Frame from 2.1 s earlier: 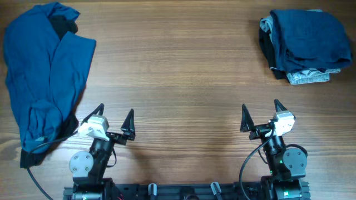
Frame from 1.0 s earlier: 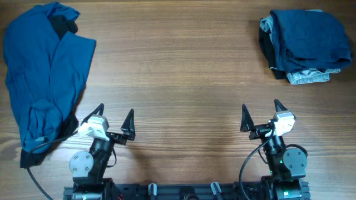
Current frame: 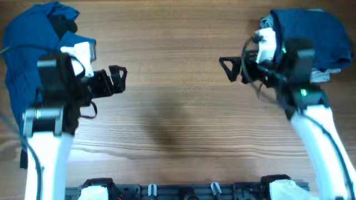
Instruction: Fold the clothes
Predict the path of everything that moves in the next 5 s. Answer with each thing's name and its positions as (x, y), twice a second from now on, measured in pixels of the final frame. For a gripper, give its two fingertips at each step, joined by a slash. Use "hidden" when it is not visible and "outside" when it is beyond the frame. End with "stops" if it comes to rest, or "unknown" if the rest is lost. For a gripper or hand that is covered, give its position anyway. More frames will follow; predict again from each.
blue shirt: (46, 75) (46, 75) (46, 75) (46, 75) (46, 57) (112, 47) (173, 54) (168, 91) (145, 93) (131, 96) (135, 98)
robot's left gripper: (97, 74)/(125, 71) (86, 92)/(109, 78) (69, 95)/(91, 81) (77, 91)/(77, 91) (27, 24)/(27, 24) outside outside (145, 43)/(145, 43) (70, 53)/(70, 53) (43, 55)/(44, 55) (42, 57)/(45, 55)
robot's right gripper: (221, 59)/(244, 53) (207, 57)/(226, 51) (181, 69)/(199, 62) (182, 69)/(198, 62) (181, 64)/(197, 57) (210, 51)/(227, 46) (234, 45)/(250, 43) (219, 56)/(233, 50) (181, 61)/(197, 61) (186, 74)/(202, 75) (185, 78)/(193, 83)

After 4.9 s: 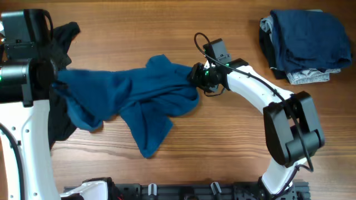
blue shirt: (134, 98) (140, 98) (185, 84) (185, 84) (182, 82) (166, 72) (167, 78) (167, 85) (167, 91) (167, 91) (169, 87)
robot's left gripper: (42, 57)/(45, 55) (54, 55)/(54, 55) (122, 70)/(133, 70) (158, 87)/(175, 92) (161, 82)/(161, 82) (112, 24)/(112, 24) (100, 32)/(100, 31) (117, 41)/(117, 41) (106, 38)/(106, 38) stops
robot's right gripper: (187, 79)/(196, 85) (203, 64)/(203, 64) (237, 43)/(237, 43) (238, 44)/(238, 44) (238, 44)/(239, 44) (249, 36)/(249, 36) (282, 43)/(283, 43) (235, 63)/(235, 64) (227, 64)/(238, 66) (203, 68)/(215, 67) (204, 75)/(204, 75)

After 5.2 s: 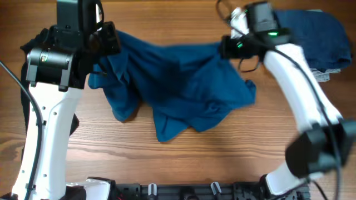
blue shirt: (171, 84) (176, 66) (164, 102) (171, 92) (177, 82) (181, 76) (181, 76) (181, 76) (178, 74) (176, 73) (174, 73)
robot's left gripper: (106, 33)/(106, 33) (76, 22)/(76, 22) (9, 79)/(9, 79) (82, 12)/(82, 12) (117, 10)/(117, 10) (104, 29)/(130, 23) (118, 50)/(129, 47) (119, 30)/(119, 30) outside (113, 76)/(138, 69) (122, 80)/(122, 80)
robot's right gripper: (221, 46)/(221, 46) (295, 35)/(295, 35) (338, 65)/(338, 65) (299, 33)/(300, 33) (250, 25)/(250, 25) (237, 23)/(261, 28) (234, 29)/(257, 34) (234, 28)/(257, 32) (234, 29)/(257, 32) (233, 34)/(257, 37) (233, 35)/(257, 37)

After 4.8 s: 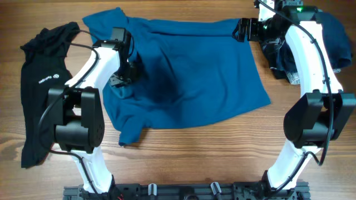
blue shirt: (176, 73) (171, 73) (167, 72) (166, 72) (166, 72) (166, 71) (162, 66) stops
robot's left gripper: (126, 84)/(134, 82) (80, 37)/(80, 37) (71, 68)/(97, 51) (112, 121)/(136, 105) (127, 145)/(143, 134) (118, 126)/(118, 126) (111, 104)/(111, 104) (111, 104)/(112, 104) (109, 115)/(109, 115) (97, 68)/(97, 68) (102, 70)/(102, 70)
robot's right gripper: (233, 35)/(257, 37) (233, 34)/(257, 36) (253, 37)/(279, 44) (255, 89)/(280, 104) (248, 85)/(270, 98) (248, 84)/(270, 96) (247, 89)/(267, 100) (251, 107)/(252, 107) (270, 115)/(270, 115) (266, 94)/(266, 94) (247, 94)/(263, 103)

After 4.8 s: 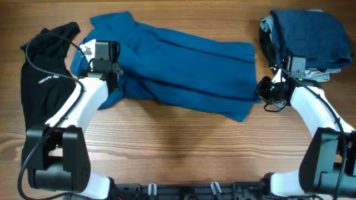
blue shirt: (160, 68) (160, 68) (160, 68) (160, 68) (160, 67) (160, 67) (160, 67) (157, 67) (155, 71) (158, 91) (161, 96)
robot's left gripper: (100, 70)/(105, 68) (102, 73)/(102, 73) (102, 77)/(103, 77) (101, 79)/(103, 78) (101, 79)/(103, 78) (104, 77)/(114, 73) (107, 90)/(107, 90) (70, 98)/(70, 98) (64, 96)/(64, 96) (61, 93)/(61, 93) (77, 77)/(77, 77)
robot's right gripper: (258, 93)/(259, 93) (252, 99)/(252, 100) (239, 86)/(249, 91) (241, 88)/(251, 92) (248, 91)/(249, 91) (251, 84)/(251, 84) (251, 84)/(251, 85) (251, 85)/(251, 85) (267, 102)/(267, 102) (268, 106)/(268, 107) (254, 115)/(254, 115)

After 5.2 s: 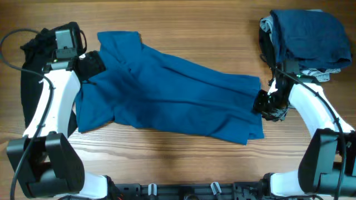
blue shirt: (160, 95) (160, 95) (160, 94) (159, 92) (157, 90) (159, 84) (159, 86) (159, 84) (159, 90) (163, 92) (164, 92)
robot's left gripper: (78, 73)/(98, 64) (84, 32)/(110, 30) (89, 40)/(112, 37) (105, 40)/(105, 40) (89, 12)/(89, 12) (83, 15)/(83, 15) (86, 39)/(86, 39) (87, 36)/(87, 36) (95, 66)/(95, 66) (106, 97)/(111, 95) (74, 74)/(101, 61)
robot's right gripper: (253, 110)/(262, 115) (253, 77)/(271, 84) (253, 79)/(270, 85) (253, 83)/(267, 88) (244, 88)/(254, 91) (249, 61)/(249, 61) (254, 66)/(254, 66) (255, 50)/(258, 50) (262, 68)/(262, 68) (254, 85)/(273, 91) (253, 70)/(269, 71)

